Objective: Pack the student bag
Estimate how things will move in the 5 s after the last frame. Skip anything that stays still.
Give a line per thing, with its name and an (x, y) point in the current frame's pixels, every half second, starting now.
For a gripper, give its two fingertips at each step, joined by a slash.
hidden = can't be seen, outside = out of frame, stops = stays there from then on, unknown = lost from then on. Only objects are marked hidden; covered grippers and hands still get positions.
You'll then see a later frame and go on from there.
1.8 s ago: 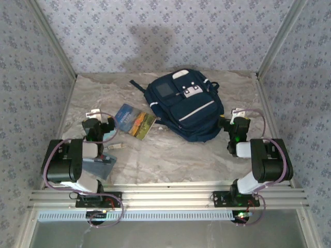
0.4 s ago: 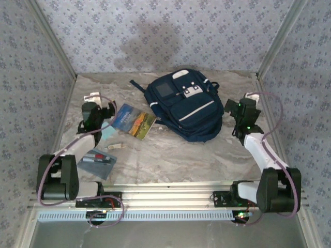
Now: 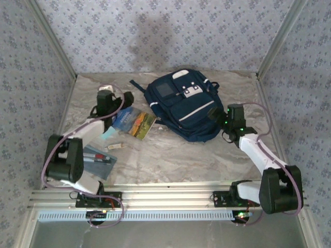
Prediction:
navy blue backpack: (185, 105) (186, 104) (186, 102) (185, 101) (188, 100) (189, 100) (190, 100) (190, 99) (189, 98) (188, 96) (186, 94)
book with landscape cover: (134, 121) (134, 121) (140, 118) (141, 119) (145, 120) stops
left gripper: (132, 95)/(130, 102) (159, 98)/(156, 106) (159, 98)/(155, 106) (158, 99)/(156, 103) (162, 96)/(160, 100) (164, 96)/(162, 99) (164, 98)/(162, 101) (163, 100)/(161, 103) stops
right gripper: (209, 111)/(212, 119) (203, 114)/(208, 125) (203, 112)/(208, 123) (204, 107)/(210, 118) (206, 101)/(211, 113) (187, 114)/(191, 123) (169, 120)/(175, 128) (163, 122)/(170, 126) (164, 122)/(171, 124) (166, 119)/(173, 122) (169, 117)/(174, 121)

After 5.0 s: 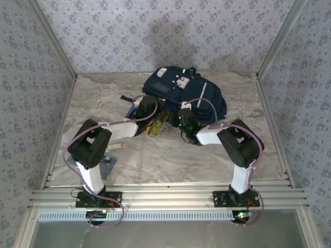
navy blue backpack: (186, 94) (187, 94) (189, 95) (193, 97) (198, 98) (194, 98) (194, 98) (194, 99) (195, 100) (199, 100) (200, 100)
left gripper: (164, 100)/(162, 103) (165, 100)/(163, 103) (166, 100)/(164, 103) (168, 98)/(165, 101) (168, 86)/(166, 90) (165, 94)/(157, 110) (173, 103)/(164, 117) (175, 108)/(169, 118) (173, 106)/(171, 110) (171, 97)/(168, 102) (167, 92)/(157, 106)
right gripper: (169, 117)/(174, 121) (178, 118)/(181, 124) (187, 121)/(188, 128) (193, 129)/(194, 134) (192, 134)/(194, 137) (175, 123)/(177, 127) (175, 125)/(177, 128) (181, 128)/(183, 132) (192, 133)/(194, 136) (192, 131)/(193, 134) (178, 124)/(179, 127)

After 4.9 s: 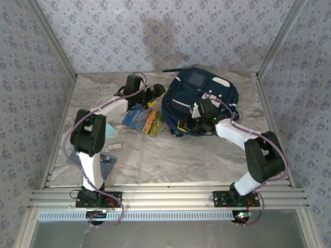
navy blue backpack: (200, 101) (200, 98) (200, 96) (199, 95) (196, 95) (194, 94) (197, 96) (200, 100) (200, 104) stops
left gripper: (165, 90)/(155, 103) (173, 101)/(163, 116) (177, 105)/(170, 115) (175, 103)/(173, 107) (170, 101)/(168, 104) (169, 101)/(168, 104) (177, 106)/(172, 113) (185, 111)/(176, 123) (178, 113)/(167, 125) (145, 117)/(135, 129) (141, 117)/(131, 131)
right gripper: (178, 125)/(180, 129) (174, 119)/(176, 123) (175, 119)/(177, 122) (185, 123)/(187, 126) (203, 126)/(205, 129) (210, 120)/(212, 124) (212, 120)/(218, 126) (210, 118)/(221, 127) (197, 106)/(204, 115) (162, 99)/(166, 107) (152, 105)/(158, 110)

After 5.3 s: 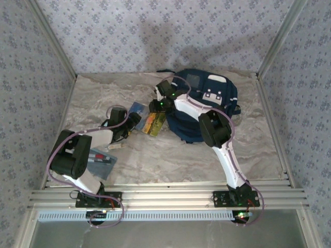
book with landscape cover: (145, 119) (144, 121) (144, 115) (142, 113) (135, 98) (137, 95) (138, 95) (167, 101) (211, 102) (228, 115) (227, 113)
left gripper: (141, 117)/(131, 132) (140, 118)/(131, 131) (145, 116)/(140, 125) (143, 116)/(141, 120) (139, 102)/(137, 105) (142, 99)/(140, 102) (141, 99)/(140, 102) (153, 95)/(145, 110) (175, 88)/(168, 99) (186, 101)/(177, 111) (175, 105)/(172, 109)
right gripper: (150, 107)/(156, 113) (149, 111)/(155, 117) (149, 111)/(155, 117) (147, 111)/(154, 117) (149, 106)/(161, 115) (149, 102)/(159, 115) (153, 104)/(156, 109) (177, 107)/(179, 111) (218, 114)/(220, 117) (232, 125)/(234, 128) (231, 124)/(234, 127)

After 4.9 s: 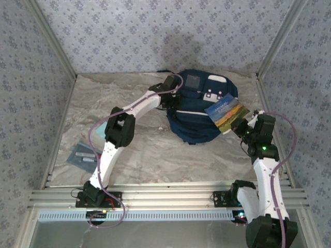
navy blue backpack: (201, 105) (179, 109) (178, 103) (180, 102) stops
book with landscape cover: (227, 114) (227, 112) (227, 115) (231, 111) (233, 113) (235, 118) (236, 118) (236, 118) (236, 118) (233, 117) (223, 114)
left gripper: (179, 103)/(176, 107) (159, 113)/(157, 116) (159, 99)/(157, 103) (165, 81)/(157, 96) (180, 99)/(171, 111) (198, 126)/(189, 132) (198, 127)/(187, 132) (198, 124)/(188, 129) (195, 122)/(191, 125) (196, 111)/(192, 114) (198, 100)/(195, 103)
right gripper: (231, 124)/(234, 128) (232, 123)/(234, 127) (233, 124)/(235, 128) (236, 122)/(238, 125) (237, 123)/(240, 127) (238, 127)/(241, 130) (239, 128)/(242, 131) (239, 128)/(242, 132) (239, 128)/(242, 132) (238, 128)/(240, 131) (230, 125)/(232, 128)

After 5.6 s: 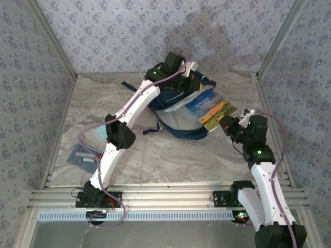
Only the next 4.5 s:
navy blue backpack: (183, 103) (183, 102) (184, 101) (185, 100) (185, 101) (185, 102) (184, 103) (182, 104) (175, 108) (165, 110)
book with landscape cover: (210, 110) (202, 106) (194, 103) (187, 100) hidden hidden hidden hidden hidden hidden
left gripper: (201, 86)/(199, 89) (202, 87)/(200, 90) (203, 87)/(201, 90) (204, 88)/(202, 91) (205, 87)/(202, 90) (206, 87)/(203, 90) (204, 88)/(202, 91) (200, 91)/(198, 94) (188, 103)/(186, 106) (168, 110)/(165, 113)
right gripper: (220, 121)/(222, 125) (211, 117)/(213, 121) (201, 114)/(204, 117) (193, 110)/(196, 114) (189, 109)/(192, 113) (185, 108)/(188, 112) (186, 108)/(189, 113) (194, 109)/(199, 116) (208, 113)/(213, 119) (213, 115)/(218, 121)

